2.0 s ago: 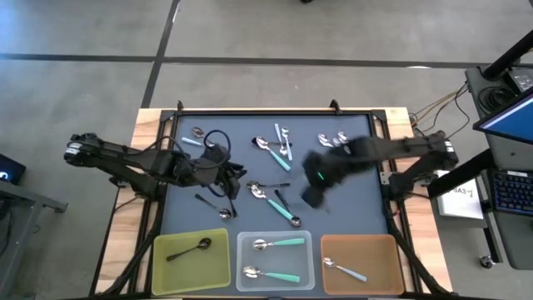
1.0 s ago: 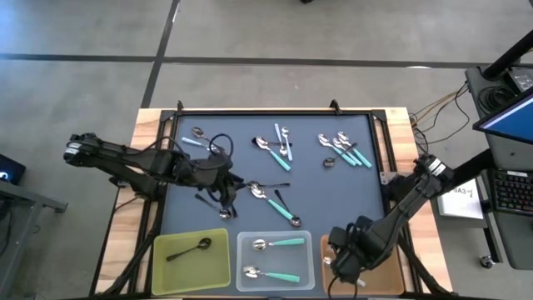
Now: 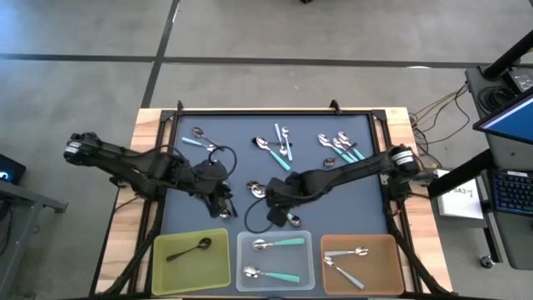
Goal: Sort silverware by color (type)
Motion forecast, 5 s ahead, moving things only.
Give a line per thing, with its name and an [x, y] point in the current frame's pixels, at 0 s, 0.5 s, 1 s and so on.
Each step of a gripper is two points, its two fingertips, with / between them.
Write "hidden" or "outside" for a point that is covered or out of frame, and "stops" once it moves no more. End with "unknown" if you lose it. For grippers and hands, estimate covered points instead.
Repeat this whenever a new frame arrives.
green-handled spoon: [272, 203] [272, 203] [270, 203] [270, 202] [271, 202] [270, 206] [277, 239] [277, 261] stops
robot's left gripper: [231, 192]/[232, 196] [225, 191]/[226, 195] [224, 191]/[226, 195] [223, 196]/[225, 200] [223, 196]/[224, 200] [222, 197]/[224, 201] [218, 197]/[220, 200] [213, 203]/[214, 207] [205, 205]/[205, 211] [208, 205]/[208, 211] [212, 202]/[211, 207]
robot's right gripper: [277, 205]/[280, 200] [274, 209]/[276, 205] [275, 204]/[275, 204] [273, 207]/[275, 204] [274, 203]/[277, 200] [275, 205]/[275, 204] [283, 246]/[283, 244] [277, 260]/[279, 254] [269, 258]/[273, 252] [282, 243]/[286, 237] [278, 229]/[282, 223]

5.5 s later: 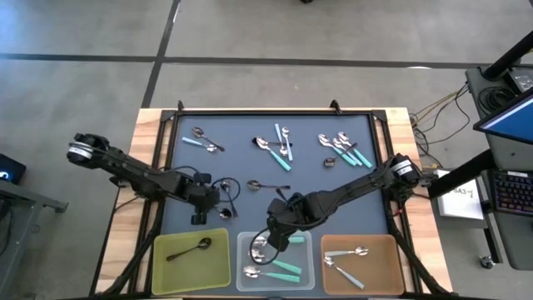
black spoon: [214, 206] [217, 193] [220, 194] [194, 245] [195, 258] stops
robot's left gripper: [211, 201]/[211, 206] [213, 204]/[213, 204] [220, 209]/[220, 210] [190, 261]/[190, 261] [191, 258]/[191, 264] [212, 203]/[215, 210] [230, 184]/[235, 187] [229, 188]/[234, 189] [231, 191]/[237, 191] [237, 184]/[238, 184] [239, 186]/[239, 186]
robot's right gripper: [278, 226]/[281, 221] [278, 225]/[280, 220] [278, 226]/[280, 221] [277, 227]/[280, 222] [277, 227]/[281, 223] [279, 222]/[283, 218] [295, 207]/[298, 203] [295, 196]/[298, 191] [294, 187]/[296, 182] [293, 184]/[295, 179] [291, 178]/[293, 173]

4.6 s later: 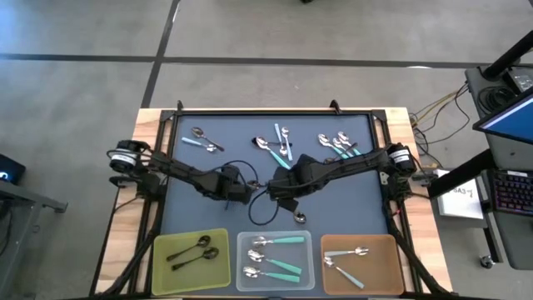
black spoon: [230, 191] hidden hidden hidden [196, 281] stops
blue-handled spoon: [199, 144] [199, 144] [199, 144] [199, 144] [199, 144] hidden [199, 144] [199, 144] [199, 145] [198, 146] [212, 136]
robot's left gripper: [236, 185]/[236, 185] [239, 187]/[239, 187] [201, 249]/[201, 249] [194, 261]/[194, 264] [202, 238]/[202, 244] [210, 191]/[211, 196] [203, 145]/[204, 148] [205, 142]/[205, 146] [204, 143]/[204, 147] [203, 145]/[203, 146] [206, 137]/[206, 137]
robot's right gripper: [293, 182]/[295, 178] [288, 177]/[290, 172] [284, 174]/[287, 170] [284, 179]/[288, 175] [284, 190]/[288, 186] [285, 185]/[287, 181] [285, 168]/[288, 164] [287, 153]/[291, 149] stops

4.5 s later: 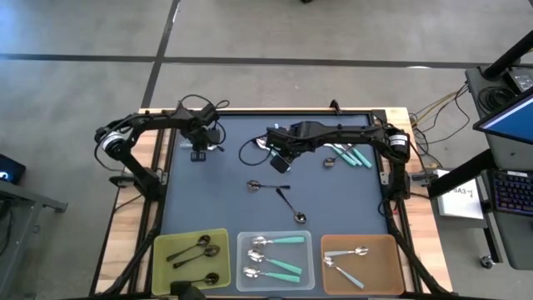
blue-handled spoon: [198, 146] [212, 136] [227, 127] [232, 129] [237, 131] [242, 133] [242, 133] [250, 138] [271, 151] [292, 163] [305, 171]
robot's left gripper: [203, 145]/[203, 146] [206, 137]/[206, 137] [234, 131]/[234, 131] [239, 134]/[239, 134] [243, 134]/[243, 134] [247, 131]/[247, 131] [249, 132]/[249, 132] [250, 137]/[250, 137] [251, 142]/[253, 143] [244, 147]/[246, 149] [241, 150]/[243, 153]
robot's right gripper: [287, 152]/[290, 149] [286, 152]/[290, 149] [266, 155]/[270, 151] [248, 159]/[250, 156] [247, 150]/[251, 147] [244, 146]/[250, 142] [245, 145]/[248, 143] [246, 148]/[247, 148] [248, 147]/[249, 146] [279, 150]/[279, 149] [321, 214]/[321, 214]

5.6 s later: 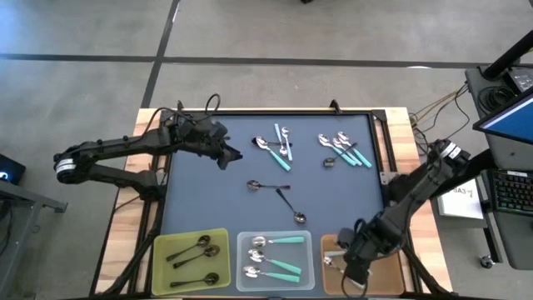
black spoon: [267, 185] [267, 185] [267, 185] [267, 185] [267, 185] [266, 183] [253, 193] [204, 238] [200, 242] [195, 246] [194, 247]
robot's left gripper: [240, 154]/[242, 156] [239, 164]/[240, 167] [255, 184]/[256, 188] [265, 182]/[265, 186] [263, 182]/[264, 186] [265, 183]/[265, 183] [249, 196]/[249, 196] [201, 242]/[201, 242] [189, 253]/[190, 257] [223, 222]/[224, 230] [268, 208]/[267, 216]
robot's right gripper: [358, 264]/[358, 263] [354, 263]/[356, 255] [355, 248]/[357, 241] [360, 243]/[363, 235] [360, 238]/[363, 231] [359, 237]/[361, 230] [351, 229]/[353, 222] [339, 219]/[343, 213] [327, 222]/[331, 217] [322, 221]/[326, 217] [330, 234]/[334, 230]

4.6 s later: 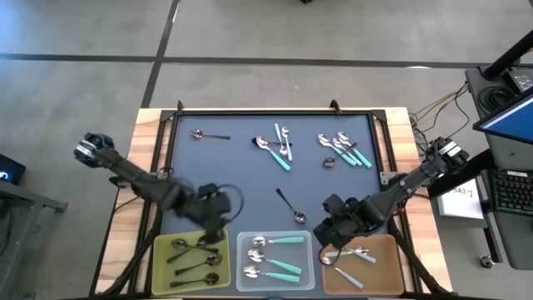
black spoon: [291, 207] [291, 207] [291, 207] [291, 207] [290, 195] [258, 203] [215, 243] [202, 268] stops
black spoon: [199, 265] [199, 265] [199, 265] [199, 265] [199, 265] [199, 265] [197, 261] hidden [185, 262] hidden hidden
robot's left gripper: [230, 214]/[231, 221] [272, 210]/[270, 217] [294, 205]/[292, 211] [289, 199]/[288, 203] [284, 199]/[284, 199] [258, 199]/[258, 199] [205, 250]/[205, 250] [185, 262]/[186, 265] [206, 254]/[206, 261] [212, 227]/[213, 235] [211, 226]/[213, 233]
robot's right gripper: [324, 225]/[328, 221] [333, 236]/[337, 231] [354, 223]/[358, 219] [356, 221]/[360, 216] [356, 221]/[360, 216] [355, 221]/[359, 216] [343, 215]/[347, 210] [319, 196]/[324, 194] [292, 171]/[296, 169] [279, 163]/[284, 159] [275, 163]/[280, 160]

